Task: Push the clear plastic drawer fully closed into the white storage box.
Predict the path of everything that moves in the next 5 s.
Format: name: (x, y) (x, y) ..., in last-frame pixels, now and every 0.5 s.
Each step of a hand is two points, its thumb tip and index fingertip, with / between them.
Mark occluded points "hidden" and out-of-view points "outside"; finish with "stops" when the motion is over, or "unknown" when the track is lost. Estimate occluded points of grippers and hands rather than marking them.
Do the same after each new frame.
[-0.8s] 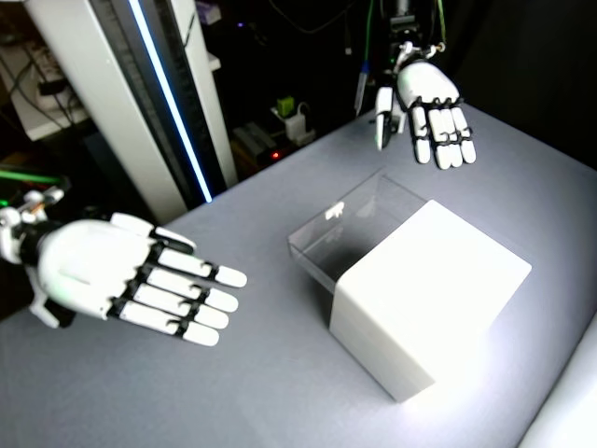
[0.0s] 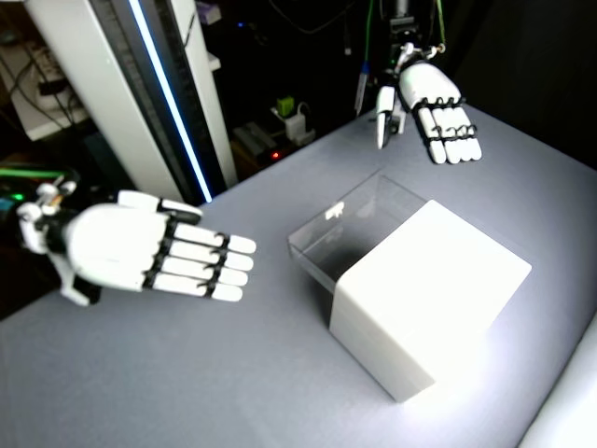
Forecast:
clear plastic drawer: (372, 249) (372, 249) (372, 249) (373, 250) (375, 251) (377, 251) (390, 262) (408, 279) (419, 289) stops
left robot hand: (201, 214)/(254, 246) (229, 192)/(286, 211) (255, 174)/(314, 178) (268, 169)/(327, 167) (271, 173)/(330, 173) (276, 172)/(336, 171) (279, 174)/(343, 170) (292, 190)/(360, 193) (300, 205)/(370, 215) (301, 206)/(371, 217) (295, 196)/(364, 206)
right robot hand: (381, 147)/(439, 161) (395, 147)/(445, 158) (400, 147)/(447, 156) (388, 143)/(449, 155) (389, 143)/(450, 154) (399, 146)/(451, 153) stops

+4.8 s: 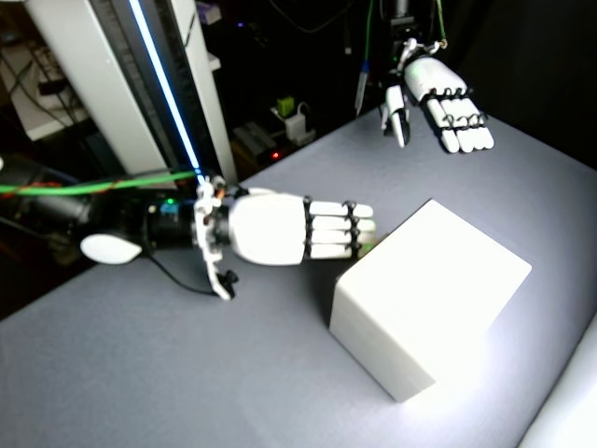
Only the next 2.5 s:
left robot hand: (302, 201)/(372, 212) (284, 189)/(351, 197) (265, 177)/(330, 183) (246, 170)/(309, 174) (222, 189)/(284, 204) (189, 233)/(235, 268)
right robot hand: (403, 146)/(453, 151) (403, 144)/(455, 149) (404, 142)/(456, 147) (404, 140)/(457, 144) (404, 138)/(457, 141) (407, 136)/(461, 137)

